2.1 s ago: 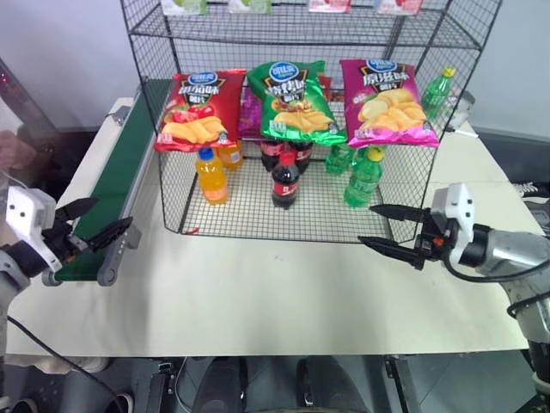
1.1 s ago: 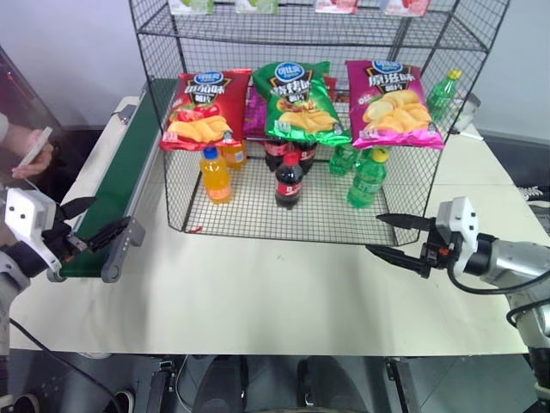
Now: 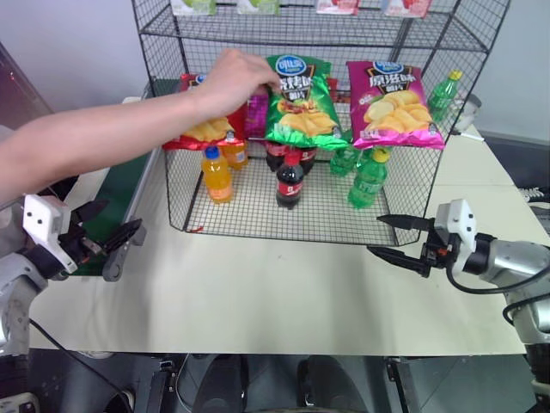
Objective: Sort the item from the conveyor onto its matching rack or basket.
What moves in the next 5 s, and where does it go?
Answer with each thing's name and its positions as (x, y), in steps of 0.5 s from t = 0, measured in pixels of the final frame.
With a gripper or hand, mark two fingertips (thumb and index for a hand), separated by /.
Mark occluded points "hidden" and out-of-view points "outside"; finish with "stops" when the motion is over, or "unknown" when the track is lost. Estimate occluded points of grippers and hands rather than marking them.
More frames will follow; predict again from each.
green chip bag: (302, 102) (175, 103) (31, 100) (50, 102) (69, 99) (154, 56) (161, 103) (141, 119) (130, 138) (117, 160) (107, 183)
white smartphone: hidden hidden (27, 122) (32, 117) (37, 114) (49, 119) (48, 140) (43, 166) (39, 175) (27, 166) (5, 152)
left gripper: (109, 200)/(143, 219) (113, 203)/(145, 222) (116, 206)/(147, 225) (108, 202)/(142, 220) (99, 197)/(136, 214) (90, 186)/(128, 200) (101, 203)/(135, 216) (82, 210)/(118, 232) (50, 218)/(88, 252) (45, 228)/(77, 264) (47, 231)/(75, 267)
right gripper: (376, 218)/(366, 248) (372, 217)/(363, 247) (369, 216)/(359, 247) (365, 215)/(356, 245) (362, 215)/(353, 245) (358, 213)/(349, 244) (348, 211)/(340, 242) (316, 213)/(312, 251) (285, 217)/(282, 261) stops
hand on the left: (269, 89)/(281, 89) (164, 97)/(176, 100) (41, 110)/(53, 114) (47, 89)/(62, 94) (47, 58)/(66, 65) (130, 56)/(142, 44) (114, 128)/(122, 122) (48, 166)/(56, 173) outside outside outside
hand on the right: outside outside (36, 120)/(66, 127) (31, 114)/(59, 121) (24, 108)/(53, 115) (37, 109)/(64, 115) (38, 132)/(60, 142) (45, 153)/(48, 175) (48, 162)/(28, 189) (42, 155)/(17, 179) (29, 144)/(7, 166)

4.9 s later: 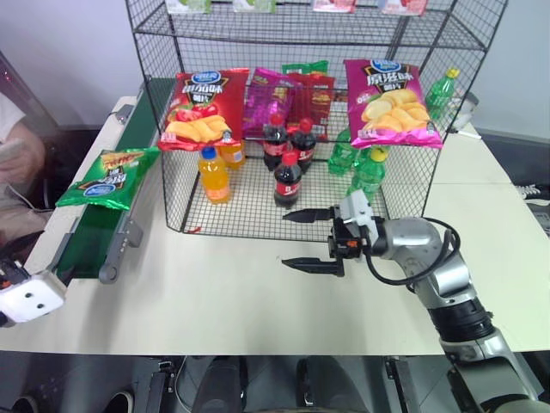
green chip bag: (108, 178) (101, 204) (94, 230) (92, 231) (137, 252) (192, 237) (221, 234) (249, 231) (256, 219) (256, 86) (269, 112)
white smartphone: (5, 152) (4, 151) (3, 150) (7, 151) (12, 157) (7, 159) (19, 145) (32, 130) (38, 137) stops
left gripper: (45, 231)/(75, 268) (58, 230)/(78, 264) (70, 228)/(81, 261) (86, 246)/(90, 250) (130, 253)/(133, 256) (179, 234)/(185, 238) (204, 229)/(210, 233) (229, 224)/(235, 228) (194, 204)/(207, 227) (166, 186)/(188, 204) (168, 186)/(193, 204)
right gripper: (282, 217)/(281, 262) (287, 216)/(285, 260) (291, 216)/(289, 258) (296, 213)/(292, 257) (297, 212)/(293, 255) (306, 216)/(313, 244) (298, 231)/(299, 249) (290, 247)/(286, 254) (290, 236)/(286, 242) (306, 126)/(302, 135) (304, 116)/(298, 134)
hand on the left: outside outside outside outside outside outside outside (33, 237)/(38, 250) (42, 219)/(45, 232) stops
hand on the right: (30, 145)/(8, 167) (26, 143)/(5, 164) (21, 142)/(3, 161) (28, 145)/(3, 166) (36, 151)/(3, 171) (30, 152)/(3, 174) (37, 141)/(3, 155) (45, 130)/(4, 136) (53, 136)/(9, 135) (60, 136)/(18, 140) (58, 138)/(14, 142)

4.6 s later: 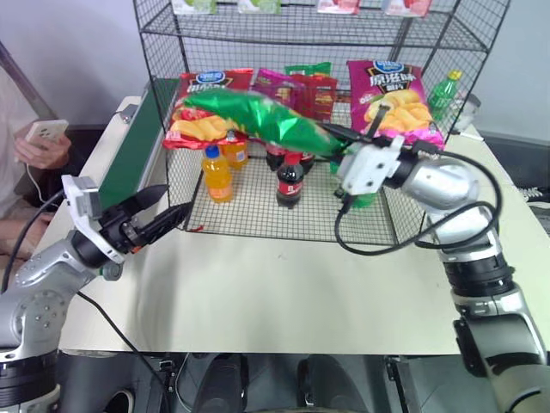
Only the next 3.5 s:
green chip bag: (264, 120) (270, 109) (276, 98) (272, 90) (272, 88) (271, 86) (269, 91) (272, 100)
white smartphone: (42, 140) (38, 140) (34, 140) stops
left gripper: (168, 185)/(193, 203) (168, 187)/(193, 204) (167, 189)/(193, 206) (167, 192)/(192, 207) (166, 196)/(192, 211) (166, 200)/(192, 215) (166, 208)/(192, 223) (142, 211)/(172, 228)
right gripper: (305, 120)/(300, 143) (304, 115)/(297, 132) (302, 110)/(294, 121) (298, 97)/(288, 106) (288, 90)/(277, 102) (279, 82)/(265, 97) (269, 85)/(241, 117) (326, 155)/(309, 188)
hand on the left: (49, 215)/(47, 232) (44, 218)/(43, 234) (40, 221)/(39, 236) (36, 224)/(36, 237) stops
hand on the right: (62, 137)/(18, 141) (57, 138)/(13, 142) (53, 139)/(8, 144) stops

